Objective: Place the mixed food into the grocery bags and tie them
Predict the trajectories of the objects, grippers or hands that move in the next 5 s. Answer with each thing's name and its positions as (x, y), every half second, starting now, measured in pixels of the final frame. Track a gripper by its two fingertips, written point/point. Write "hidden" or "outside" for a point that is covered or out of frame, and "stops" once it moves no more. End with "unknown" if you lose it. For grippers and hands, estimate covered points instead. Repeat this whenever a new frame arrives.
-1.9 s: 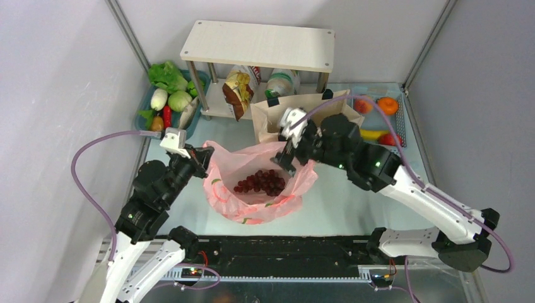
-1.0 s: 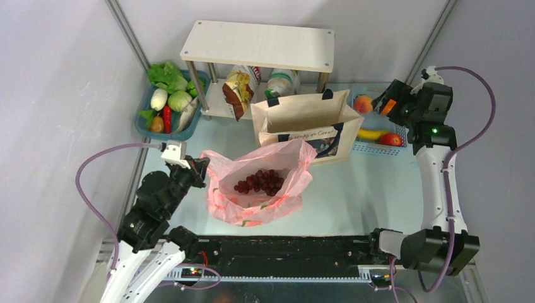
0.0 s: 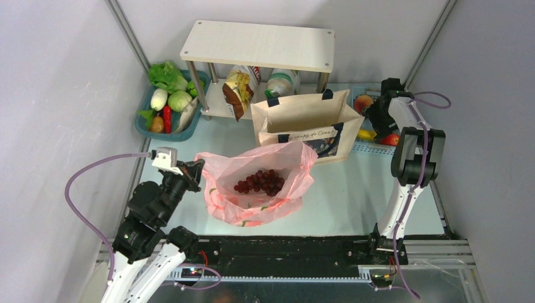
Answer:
yellow banana: (374, 134) (374, 133) (374, 132) (374, 131) (376, 130) (379, 110) (345, 121) (298, 144) (264, 170) (258, 195) (258, 201)
robot's right gripper: (366, 120)/(377, 137) (374, 131)/(377, 136) (380, 118)/(385, 131) (369, 119)/(378, 137) (371, 128)/(374, 134) (379, 111)/(382, 118) (361, 92)/(367, 95) (295, 127)/(301, 118) (262, 166)/(264, 155) (261, 171)/(269, 140) (317, 102)/(347, 93)

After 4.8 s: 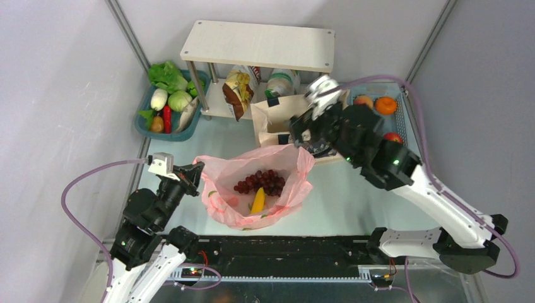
red apple-like fruit: (390, 140) (390, 140) (390, 140) (390, 140) (386, 138) (383, 133) (346, 118) (282, 141) (267, 167) (265, 199) (271, 207)
robot's right gripper: (286, 120)/(312, 101) (392, 102)/(420, 114) (384, 131)/(408, 139) (381, 129)/(403, 137) (378, 133)/(397, 140) (377, 128)/(394, 134) (360, 97)/(379, 100) (279, 151)/(290, 131) (256, 165)/(264, 146) (261, 164)/(276, 138) (288, 155)/(311, 139)

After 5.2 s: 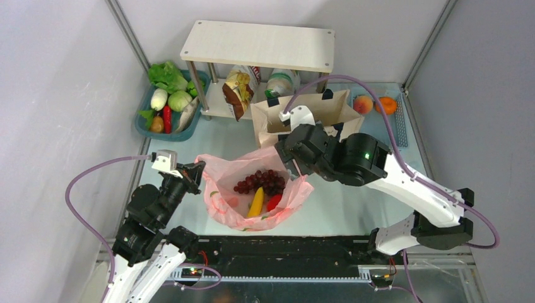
pink plastic bag: (255, 189) (255, 187) (261, 176) (284, 187) (287, 193) stops
dark red grapes: (261, 182) (261, 185) hidden hidden hidden (293, 201) stops
robot's left gripper: (204, 161)/(204, 161) (203, 160)/(203, 160) (188, 134)/(188, 134) (212, 133)/(227, 134) (162, 98)/(189, 89) (148, 106)/(165, 87) (143, 101)/(162, 89) (145, 97)/(163, 88) (146, 99)/(161, 89) (157, 99)/(168, 91) (162, 104)/(170, 99)
robot's right gripper: (290, 162)/(312, 149) (302, 171)/(302, 171) (344, 139)/(344, 139) (344, 137)/(344, 137) (334, 142)/(334, 142) (343, 149)/(343, 149) (339, 145)/(339, 145) stops

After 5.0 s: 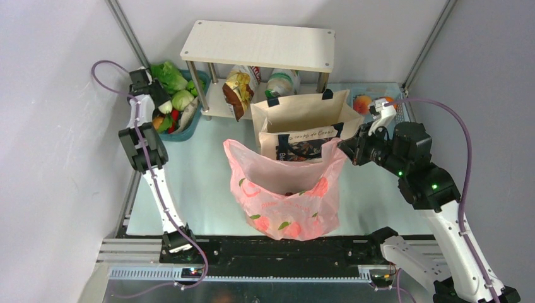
white radish with leaves: (165, 109) (176, 105) (183, 111) (222, 119) (278, 142) (298, 165) (294, 181) (292, 184) (289, 191) stops
robot's left gripper: (162, 104)/(170, 99) (166, 96)/(176, 91) (177, 105)/(189, 100) (210, 108)/(220, 116) (287, 130)/(295, 146) (298, 165)/(302, 181) (291, 173)/(295, 188) (285, 162)/(296, 185) (261, 147)/(277, 164) (216, 149)/(238, 154) (225, 146)/(227, 146)

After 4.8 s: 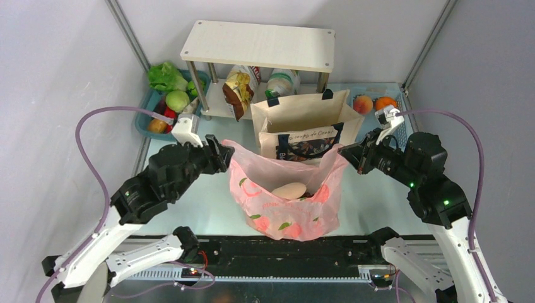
pink plastic bag: (288, 194) (280, 189) (256, 170) (237, 165) (258, 175) (285, 184) (288, 191) (284, 192) stops
dark red grapes: (293, 201) (292, 199) hidden hidden (273, 176) hidden (298, 203) (293, 203) (290, 202) stops
robot's left gripper: (217, 147)/(233, 148) (213, 140)/(213, 140) (179, 133)/(179, 133) (171, 140)/(171, 140) (203, 148)/(203, 148) (243, 132)/(243, 132) (233, 143)/(233, 143) (227, 141)/(227, 141) stops
robot's right gripper: (339, 148)/(339, 148) (336, 147)/(336, 147) (305, 122)/(305, 122) (252, 118)/(252, 118) (313, 133)/(313, 133) (323, 145)/(342, 136) (279, 138)/(300, 116) (248, 136)/(269, 104) (231, 165)/(242, 134) (225, 175)/(232, 148) (218, 169)/(218, 166)

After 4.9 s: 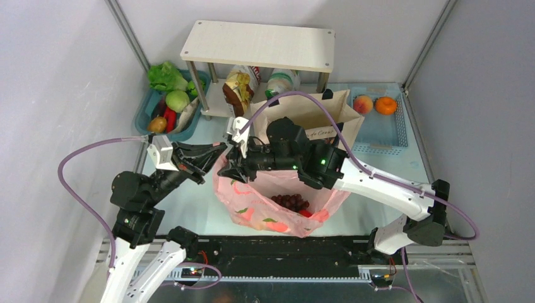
robot's left gripper: (226, 143)/(226, 143) (211, 134)/(230, 156) (223, 151)/(238, 175) (241, 161)/(248, 182) (249, 174)/(249, 174) (244, 171)/(244, 171) (239, 170)/(239, 170) (239, 170)/(239, 170) (238, 168)/(238, 168) (248, 151)/(248, 151) (243, 152)/(243, 152)
robot's right gripper: (218, 173)/(220, 164) (234, 163)/(234, 163) (241, 164)/(241, 164) (239, 166)/(239, 166) (236, 164)/(237, 164) (266, 167)/(281, 139) (329, 171)/(341, 163) (321, 178)/(321, 178) (346, 159)/(346, 159) (338, 149)/(338, 149) (337, 131)/(343, 131)

